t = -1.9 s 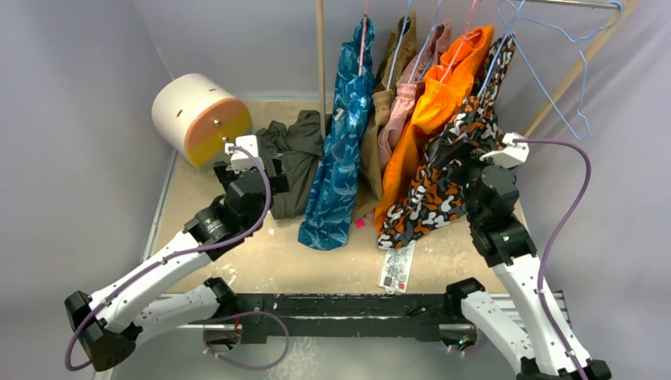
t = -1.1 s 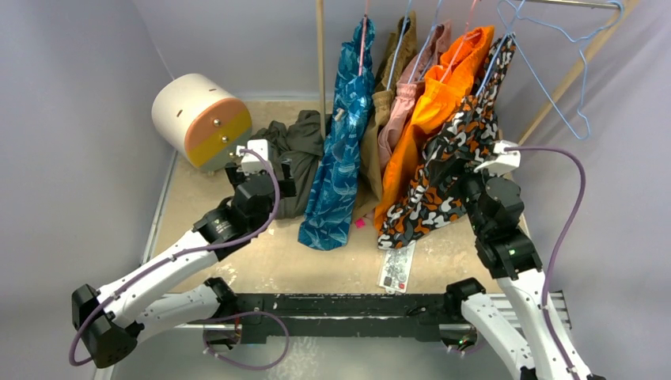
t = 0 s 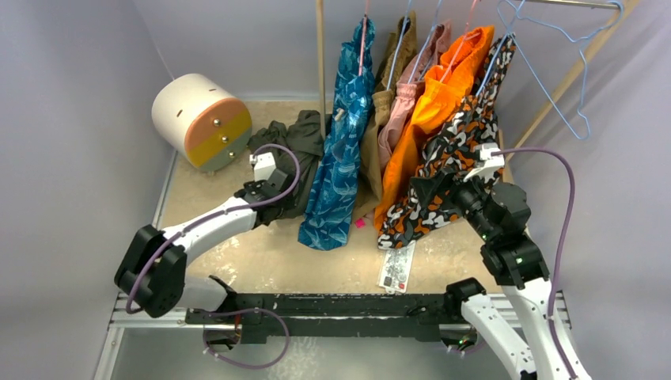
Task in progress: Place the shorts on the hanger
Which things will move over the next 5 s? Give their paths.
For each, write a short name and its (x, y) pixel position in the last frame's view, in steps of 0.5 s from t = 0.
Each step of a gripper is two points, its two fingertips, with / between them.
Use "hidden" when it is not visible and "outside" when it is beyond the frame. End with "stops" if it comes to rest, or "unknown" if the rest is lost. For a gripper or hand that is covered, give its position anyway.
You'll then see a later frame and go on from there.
olive green shorts: (289, 163) (293, 159) (291, 160) (283, 195) (302, 240) (305, 248) (305, 248) (306, 246) (305, 253) (304, 259) (303, 261)
robot's left gripper: (261, 205)/(282, 200) (286, 201)/(287, 201) (287, 157)/(287, 156) (270, 133)/(271, 133) (280, 198)/(299, 194) (226, 178)/(248, 171) (231, 188)/(252, 182) (251, 190)/(273, 189) (306, 200)/(320, 212) (323, 215)/(335, 228) (320, 213)/(332, 232)
robot's right gripper: (412, 178)/(440, 174) (419, 171)/(449, 157) (419, 173)/(449, 158) (411, 176)/(437, 155) (361, 178)/(383, 160) (310, 210)/(331, 189) (306, 231)/(333, 215) (330, 220)/(330, 220) (330, 229)/(331, 228) stops

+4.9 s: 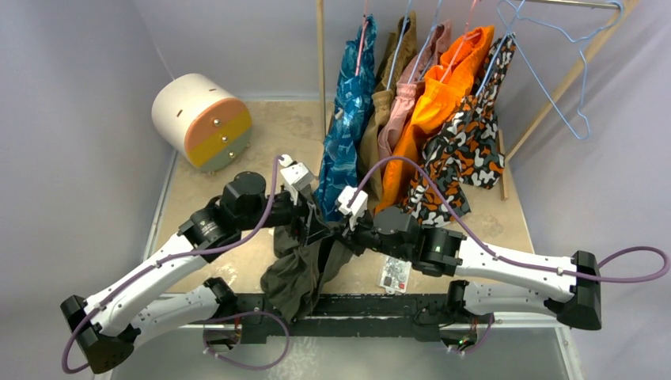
olive green shorts: (303, 261) (302, 261) (302, 260) (298, 225) (285, 208) (269, 196) (259, 187) (259, 184) (259, 181) (260, 185) (303, 177)
robot's left gripper: (320, 212)/(333, 230) (319, 216)/(330, 233) (324, 226)/(326, 228) (297, 184)/(297, 185) (253, 145)/(254, 145) (231, 137)/(232, 136) (229, 125)/(230, 124) (231, 123)/(232, 123) (231, 119)/(231, 119) (227, 120)/(227, 120) (238, 142)/(239, 142)
robot's right gripper: (332, 231)/(333, 230) (330, 229)/(330, 228) (330, 230)/(330, 229) (327, 227)/(345, 205) (313, 234)/(327, 218) (315, 231)/(331, 222) (299, 239)/(313, 230) (301, 225)/(312, 220) (296, 233)/(305, 228) (292, 222)/(293, 221) (344, 155)/(345, 155)

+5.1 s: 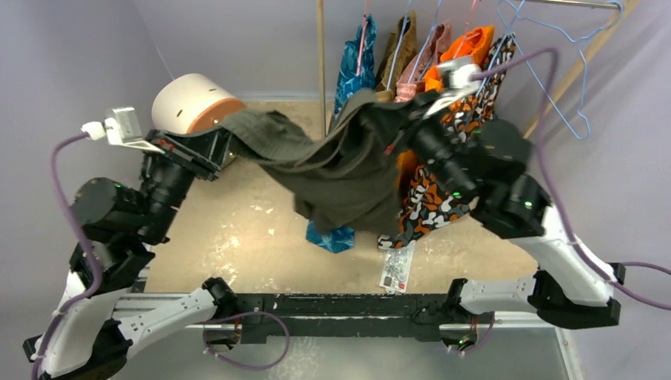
olive green shorts: (332, 165) (366, 233) (370, 238) (376, 239) (379, 241) (377, 239) (373, 236) stops
robot's left gripper: (231, 123)/(232, 123) (287, 211)/(290, 211) (290, 213)/(307, 217) (286, 203)/(304, 212) (293, 212)/(309, 225) (305, 221)/(320, 230) (288, 218)/(306, 220) (302, 236)/(320, 243) (292, 251)/(312, 258) (301, 254)/(309, 257) (296, 232)/(297, 232)
robot's right gripper: (367, 104)/(368, 104) (368, 192)/(368, 192) (378, 196)/(378, 196) (397, 197)/(397, 197) (400, 198)/(400, 198) (368, 191)/(368, 190) (371, 179)/(371, 178) (369, 178)/(370, 178) (369, 177)/(369, 177) (367, 177)/(367, 177) (357, 183)/(371, 179)

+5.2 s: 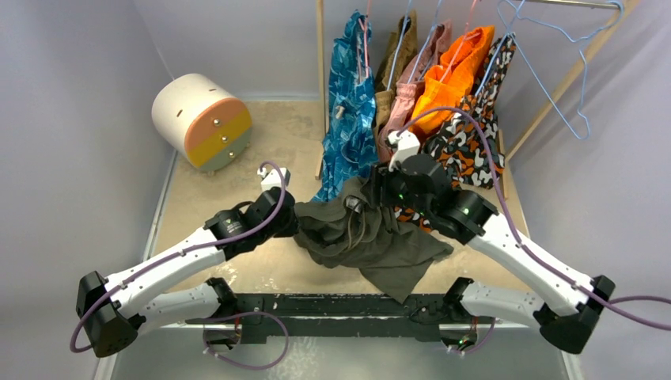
olive green shorts: (371, 236) (371, 236) (370, 234) (336, 207) (310, 180) (303, 172) (298, 167) (309, 176) (324, 217) (325, 230) (325, 225)
robot's left gripper: (296, 222)/(297, 222) (297, 217)/(298, 217) (296, 216)/(297, 216) (233, 153)/(234, 152) (205, 119)/(206, 119) (224, 147)/(225, 147) (240, 159)/(241, 159) (212, 131)/(213, 131) (273, 183)/(274, 183) (268, 183)/(269, 182) (272, 196)/(273, 196)
robot's right gripper: (363, 188)/(380, 182) (362, 207)/(381, 201) (369, 197)/(372, 196) (416, 130)/(416, 130) (393, 111)/(393, 111) (393, 137)/(393, 137) (395, 155)/(395, 155) (430, 134)/(430, 134) (373, 181)/(373, 181) (380, 178)/(380, 178) (379, 194)/(379, 194)

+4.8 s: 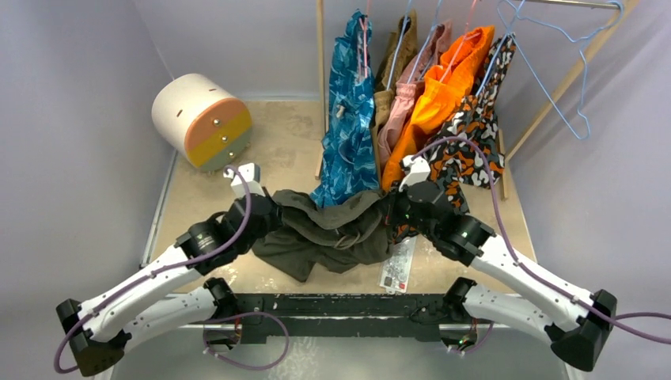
olive green shorts: (325, 233) (325, 210) (322, 232) (321, 244) (321, 247) stops
robot's left gripper: (279, 207)/(280, 207) (227, 173)/(227, 173) (276, 184)/(276, 184) (281, 206)/(282, 206) (286, 227)/(288, 226) (274, 224)/(294, 219) (257, 201)/(282, 196) (267, 186)/(295, 185) (277, 185)/(304, 186) (287, 192)/(313, 194) (290, 194)/(315, 197)
robot's right gripper: (378, 202)/(378, 202) (417, 177)/(417, 177) (366, 180)/(366, 180) (377, 198)/(377, 198) (369, 215)/(376, 214) (366, 168)/(384, 160) (378, 88)/(402, 81) (474, 58)/(499, 63) (545, 82)/(569, 98) (570, 84)/(603, 106) (565, 77)/(601, 94)

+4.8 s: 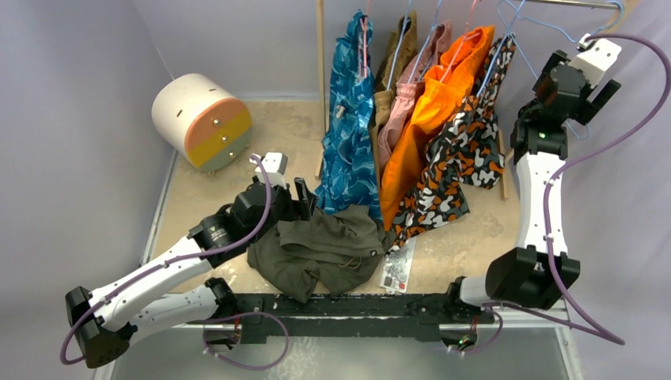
light blue wire hanger: (558, 61) (558, 61) (559, 61) (566, 62) (572, 64) (575, 66) (577, 65) (576, 63) (576, 68) (584, 83) (567, 103)
robot's left gripper: (290, 194)/(315, 197) (291, 194)/(316, 197) (291, 194)/(316, 197) (293, 195)/(318, 199) (292, 195)/(317, 199) (292, 195)/(317, 199) (292, 194)/(317, 198) (292, 194)/(317, 198) (292, 194)/(317, 198) (281, 190)/(306, 191) (256, 186)/(279, 183)
robot's right gripper: (567, 78)/(601, 97) (565, 82)/(599, 95) (566, 84)/(589, 92) (573, 88)/(583, 91) (562, 85)/(593, 95) (559, 96)/(571, 99) (564, 91)/(564, 91) (570, 80)/(570, 80) (573, 72)/(573, 72) (569, 100)/(569, 100) (534, 111)/(534, 111)

